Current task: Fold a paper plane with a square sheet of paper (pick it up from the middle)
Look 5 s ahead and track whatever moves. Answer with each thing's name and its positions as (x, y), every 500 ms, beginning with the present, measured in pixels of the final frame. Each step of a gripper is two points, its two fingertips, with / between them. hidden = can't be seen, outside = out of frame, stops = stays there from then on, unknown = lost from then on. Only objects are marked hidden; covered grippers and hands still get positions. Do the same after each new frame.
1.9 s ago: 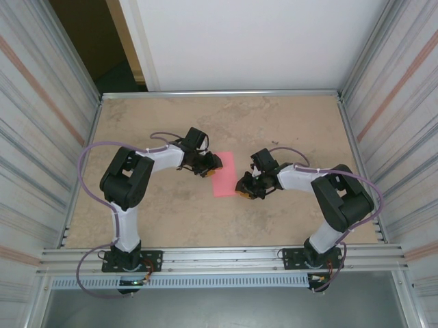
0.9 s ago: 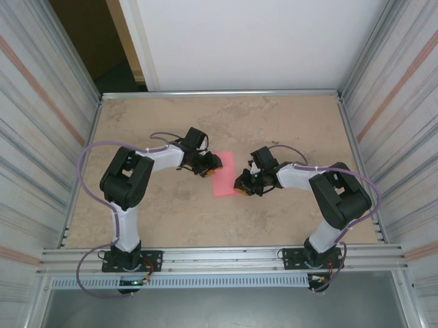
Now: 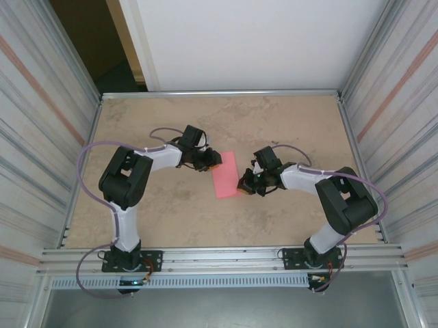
robot's left gripper: (218, 165)/(222, 163) (217, 169)/(220, 167) (217, 169)/(219, 167) (217, 169)/(219, 167) (217, 169)/(219, 167) (217, 169)/(219, 167) (217, 169)/(219, 167) (217, 169)/(219, 167) (217, 169)/(219, 167) (209, 164)/(213, 161) (198, 163)/(202, 160)
robot's right gripper: (238, 188)/(238, 188) (232, 183)/(232, 183) (223, 178)/(223, 178) (221, 178)/(221, 178) (219, 176)/(219, 176) (218, 178)/(218, 178) (219, 178)/(219, 178) (219, 179)/(220, 179) (219, 179)/(220, 179) (218, 178)/(220, 179) (214, 175)/(220, 179)

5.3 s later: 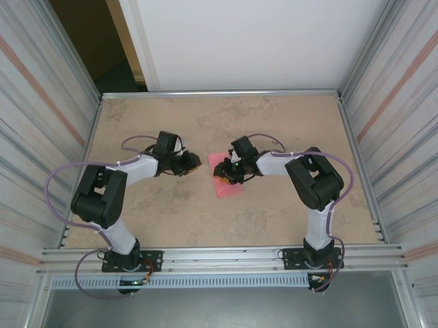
robot's left gripper: (198, 167)/(201, 164) (212, 173)/(214, 172) (217, 175)/(218, 175) (216, 178)/(216, 177) (215, 178)/(215, 178) (215, 178)/(215, 178) (214, 178)/(215, 178) (215, 178)/(215, 178) stops
robot's right gripper: (214, 176)/(220, 179) (219, 179)/(219, 179) (219, 179)/(219, 179) (219, 179)/(219, 179) (221, 172)/(221, 172) (224, 176)/(224, 176) (232, 177)/(232, 177) (224, 173)/(224, 173) (237, 169)/(237, 169) (228, 173)/(228, 173) (227, 178)/(227, 178)

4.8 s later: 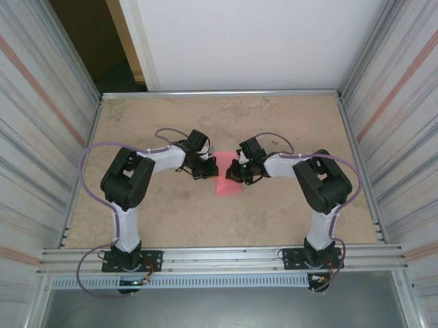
robot's left gripper: (217, 176)/(217, 176) (219, 172)/(219, 172) (225, 184)/(226, 184) (225, 185)/(227, 185) (222, 186)/(224, 186) (221, 187)/(222, 187) (220, 188)/(221, 188) (214, 195)/(215, 195) (215, 188)/(216, 188) stops

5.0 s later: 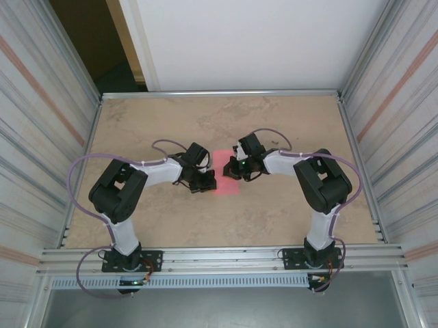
pink paper sheet: (226, 172) (226, 172) (226, 172) (226, 172) (225, 172) (225, 172) (225, 172) (225, 172) (225, 172) (226, 171) (229, 161)
robot's left gripper: (215, 189)/(215, 189) (215, 189)/(215, 189) (218, 188)/(218, 188) (215, 191)/(215, 191) (216, 190)/(216, 190) (217, 176)/(220, 175) (215, 177)/(218, 175) (214, 178)/(217, 176) (214, 178)/(217, 176) (214, 177)/(216, 176) (197, 161)/(204, 155)
robot's right gripper: (223, 175)/(223, 175) (221, 182)/(221, 183) (221, 182)/(221, 182) (226, 177)/(226, 177) (240, 165)/(240, 165) (235, 172)/(242, 177) (231, 176)/(236, 180) (229, 174)/(232, 177) (227, 172)/(229, 174) (223, 175)/(224, 175) (231, 157)/(231, 157)

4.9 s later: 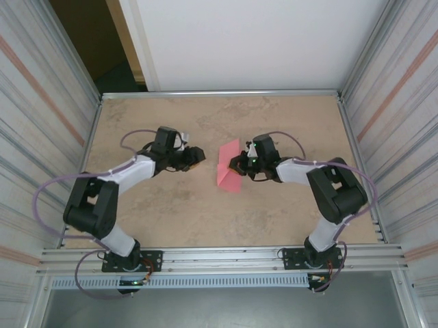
pink paper sheet: (229, 166) (230, 143) (228, 137) (228, 138) (227, 139) (215, 143) (196, 153) (210, 164) (212, 166) (212, 165) (216, 171)
robot's left gripper: (200, 163)/(206, 158) (201, 154)/(211, 147) (216, 151)/(221, 146) (218, 148)/(221, 146) (220, 148)/(221, 148) (209, 150)/(209, 150) (195, 154)/(196, 155) (214, 171)/(219, 172) (200, 164)/(211, 159) (178, 173)/(193, 164) (184, 176)/(198, 166)
robot's right gripper: (228, 166)/(228, 166) (232, 142)/(232, 142) (228, 139)/(228, 139) (227, 140)/(228, 140) (230, 141)/(232, 144) (253, 141)/(261, 148) (267, 147)/(277, 154) (274, 151)/(284, 159) (244, 161)/(254, 165) (212, 167)/(218, 169) (216, 177)/(221, 178)

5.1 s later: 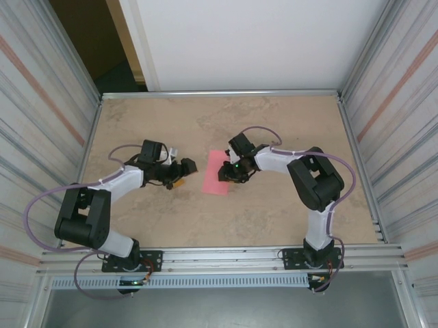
robot's left gripper: (185, 181)/(198, 171) (201, 191)/(209, 187) (204, 195)/(210, 190) (207, 195)/(212, 192) (209, 193)/(214, 190) (214, 185)/(219, 182) (216, 180)/(219, 178) (216, 178)/(217, 177) (218, 173)/(218, 172) stops
robot's right gripper: (220, 180)/(226, 180) (226, 182)/(230, 182) (227, 181)/(231, 182) (228, 181)/(232, 183) (228, 181)/(232, 182) (228, 181)/(232, 182) (228, 181)/(232, 182) (229, 179)/(235, 181) (220, 176)/(231, 173) (216, 191)/(227, 183) (222, 183)/(230, 178)

